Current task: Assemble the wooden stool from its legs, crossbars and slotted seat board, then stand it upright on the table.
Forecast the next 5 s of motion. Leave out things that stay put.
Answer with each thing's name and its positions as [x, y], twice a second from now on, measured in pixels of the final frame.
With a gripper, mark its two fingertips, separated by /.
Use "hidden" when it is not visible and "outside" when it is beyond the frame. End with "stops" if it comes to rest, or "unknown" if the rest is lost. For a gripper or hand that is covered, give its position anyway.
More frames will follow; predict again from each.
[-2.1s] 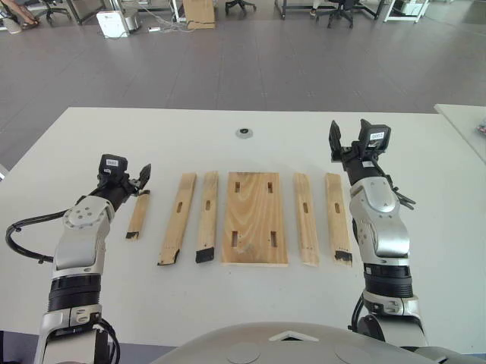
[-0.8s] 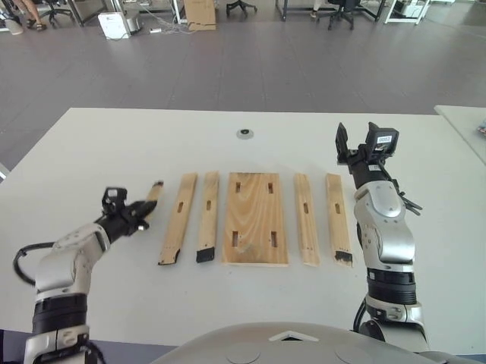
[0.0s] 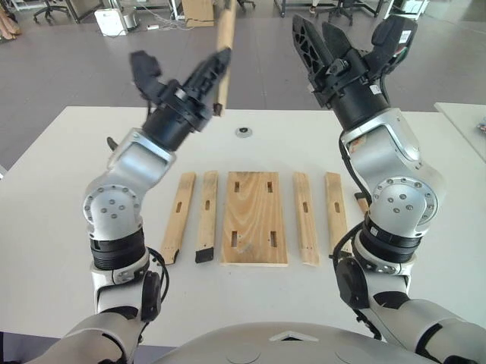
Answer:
short wooden crossbar: [225, 55] [262, 89] [248, 101] [284, 135] [321, 176] [319, 186] [319, 186] [326, 187] [331, 193] [333, 197] [334, 198]
plain wooden leg: [306, 219] [306, 219] [306, 219] [306, 219] [306, 219] [306, 219] [310, 219] [319, 219] [324, 223] stops
wooden leg with black patch: [338, 219] [338, 219] [338, 219] [338, 219] [338, 219] [338, 219] [339, 219] [341, 219] [349, 218] [354, 218] [354, 218]
left gripper: [220, 50]/[230, 49] [256, 83]/[271, 87] [241, 93]/[256, 105] [220, 113]/[237, 125] [195, 124]/[214, 135] [187, 110]/[208, 121] [187, 109]/[208, 120] [187, 110]/[207, 122] [187, 110]/[207, 122] [188, 109]/[208, 121] [189, 108]/[210, 120]
right gripper: [296, 15]/[324, 22] [260, 42]/[286, 51] [248, 64]/[267, 62] [286, 106]/[301, 104] [325, 153]/[336, 151] [322, 164]/[333, 162] [321, 163]/[331, 162] [325, 165]/[336, 165] [330, 174]/[342, 176] [327, 188]/[342, 191] [320, 204]/[339, 205]

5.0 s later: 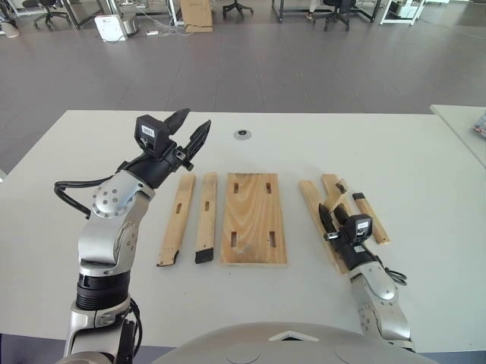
short wooden crossbar: [334, 198] [337, 199] [336, 201] [341, 199] [361, 60] [347, 63] [313, 97] [263, 119] [239, 151] [250, 188] [255, 203]
plain wooden leg: [324, 227] [327, 227] [327, 228] [334, 227] [297, 84] [276, 91] [255, 131] [215, 136] [194, 156] [201, 188] [207, 200]
left gripper: [189, 108]/[210, 120] [184, 115]/[206, 125] [183, 118]/[205, 127] [185, 124]/[207, 133] [237, 69]/[248, 75] [245, 49]/[247, 60] [243, 71]/[249, 76] [212, 89]/[219, 98] [198, 117]/[203, 132] [210, 152]/[211, 172] [218, 167]/[218, 189]
right gripper: [320, 204]/[339, 205] [311, 215]/[333, 214] [315, 219]/[335, 214] [321, 221]/[340, 217] [295, 92]/[310, 92] [280, 104]/[294, 102] [272, 141]/[288, 134] [298, 147]/[314, 142] [318, 149]/[335, 144] [325, 146]/[343, 140] [324, 147]/[342, 141]

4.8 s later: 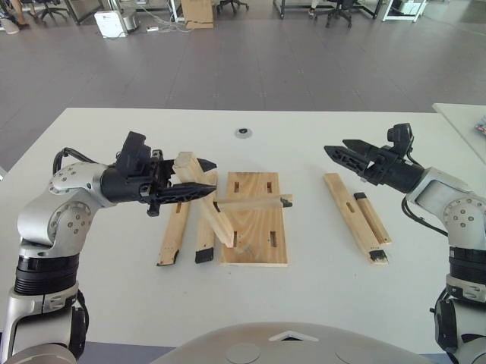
short wooden crossbar: [254, 202] [257, 204] [258, 211] [260, 217] stops
wooden leg with black-edged tip: [178, 218] [178, 218] [178, 218] [178, 218] [177, 218] [171, 218] [161, 217] [159, 217] [153, 216] stops
wooden leg with black-taped end: [207, 217] [207, 217] [207, 217] [207, 217] [208, 217] [209, 214] [204, 211] [192, 211] [188, 199] [258, 74] [296, 105]
plain wooden leg: [205, 199] [209, 201] [210, 207] [212, 213] stops
left gripper: [216, 166]/[216, 187] [220, 169]/[221, 190] [218, 188]/[223, 212] [214, 204]/[225, 234] [203, 215]/[223, 239] [191, 228]/[218, 244] [179, 231]/[206, 243] [173, 221]/[198, 232] [172, 208]/[190, 213] [210, 107]/[222, 123] [232, 134]/[241, 155]
right gripper: [324, 147]/[342, 141] [323, 147]/[340, 141] [321, 146]/[339, 140] [319, 144]/[338, 139] [321, 147]/[340, 142] [321, 151]/[340, 147] [319, 154]/[337, 150] [317, 155]/[336, 152] [317, 154]/[336, 152] [360, 50]/[337, 67] [339, 74]/[319, 94]

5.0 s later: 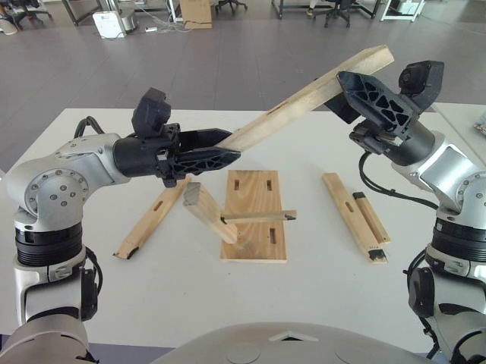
short wooden crossbar: [260, 217] [260, 217] [260, 215] [260, 214] [260, 214] [260, 214] [260, 214] [257, 211] [252, 210] [248, 210] [243, 210]
wooden leg with black-taped end: [296, 105] [296, 109] [309, 122] [337, 176] [329, 194] [321, 202] [318, 202] [311, 202] [303, 201] [295, 199] [288, 198]
slotted wooden seat board: [254, 216] [254, 216] [254, 216] [254, 216] [254, 216] [254, 216] [254, 216] [250, 215] [246, 215] [242, 216] [237, 216]
plain wooden leg: [211, 213] [211, 213] [212, 211] [213, 210] [213, 210] [213, 210] [213, 210] [209, 209] [204, 210] [201, 211] [196, 214]
left gripper: [232, 134]/[241, 155] [234, 139]/[242, 159] [206, 130]/[217, 150] [180, 141]/[193, 158] [183, 144]/[197, 161] [188, 145]/[201, 162] [192, 149]/[204, 167] [194, 154]/[208, 173] [196, 156]/[210, 175] [198, 158]/[213, 176] [199, 159]/[215, 177]
right gripper: [339, 74]/[319, 94] [326, 77]/[313, 85] [320, 98]/[320, 93] [337, 164]/[338, 149] [329, 186]/[329, 168] [322, 197]/[320, 177] [317, 200]/[314, 179] [310, 204]/[306, 182] [302, 204]/[297, 182] [294, 202]/[288, 181] [285, 204]/[286, 179]

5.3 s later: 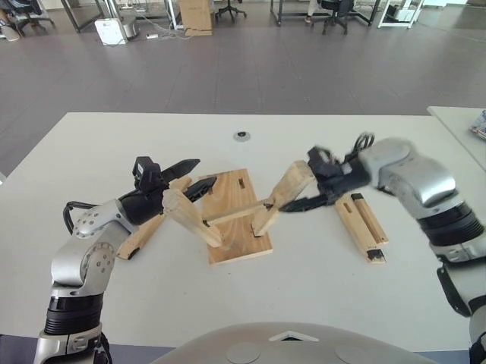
short wooden crossbar: [238, 212] [239, 213] [244, 199] [249, 184] [252, 176] [254, 174] [247, 178] [239, 179] [231, 180] [224, 181] [223, 181]
wooden leg with black-taped end: [283, 199] [284, 199] [282, 180] [279, 160] [279, 149] [281, 148] [278, 153] [272, 158] [267, 163] [263, 166] [262, 165]
slotted wooden seat board: [233, 216] [233, 216] [232, 206] [231, 196] [231, 191] [232, 190] [228, 192] [227, 192] [225, 192] stops
plain wooden leg: [192, 218] [192, 218] [206, 205] [220, 193] [229, 186] [230, 186] [218, 189] [207, 187] [195, 185] [186, 184] [185, 184]
left gripper: [200, 160]/[216, 177] [196, 161]/[213, 177] [185, 162]/[202, 177] [174, 163]/[192, 176] [172, 162]/[190, 174] [180, 158]/[198, 171] [180, 158]/[199, 171] [159, 185]/[181, 195] [138, 213]/[163, 219] [127, 191]/[157, 196] [146, 36]/[185, 39]
right gripper: [279, 209]/[292, 177] [297, 213]/[307, 172] [283, 189]/[293, 152] [268, 165]/[279, 132] [277, 112]/[298, 85] [312, 37]/[351, 17] [303, 123]/[324, 93] [308, 109]/[334, 83] [313, 95]/[344, 73] [309, 76]/[343, 58] [278, 44]/[316, 29]

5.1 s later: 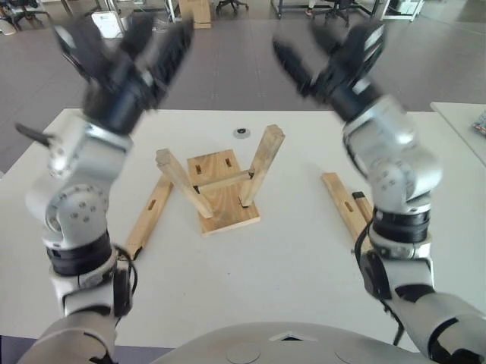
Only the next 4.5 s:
short wooden crossbar: [223, 181] [229, 179] [240, 177] [295, 155] [308, 150] [305, 142] [303, 141] [304, 141] [273, 131] [267, 132]
wooden leg with black-taped end: [262, 165] [267, 165] [276, 161] [307, 133] [313, 126] [294, 120] [288, 119] [290, 120] [243, 125] [237, 127]
slotted wooden seat board: [222, 191] [227, 187] [234, 185] [259, 181] [264, 180] [265, 185] [266, 187] [267, 187] [270, 193] [269, 194]
plain wooden leg: [185, 184] [191, 181] [204, 180] [292, 170] [312, 167] [325, 155] [327, 153] [329, 154] [304, 126] [298, 126]
wooden leg with black patch: [355, 218] [355, 218] [355, 218] [355, 218] [355, 218] [357, 214] [358, 212] stops
left gripper: [148, 15]/[189, 18] [188, 76]/[218, 85] outside [134, 58]/[165, 66] [188, 142]/[207, 154] [221, 195]/[229, 218] [198, 140]/[210, 168] [213, 147]/[224, 167] [238, 183]/[241, 208] [225, 187]/[235, 209]
right gripper: [274, 40]/[312, 25] [271, 87]/[302, 73] [279, 122]/[308, 107] [310, 105]/[343, 88] [321, 166]/[348, 157] [319, 179]/[341, 170] [326, 176]/[349, 162] [290, 220]/[311, 204] [296, 180]/[317, 173] [296, 199]/[318, 191]

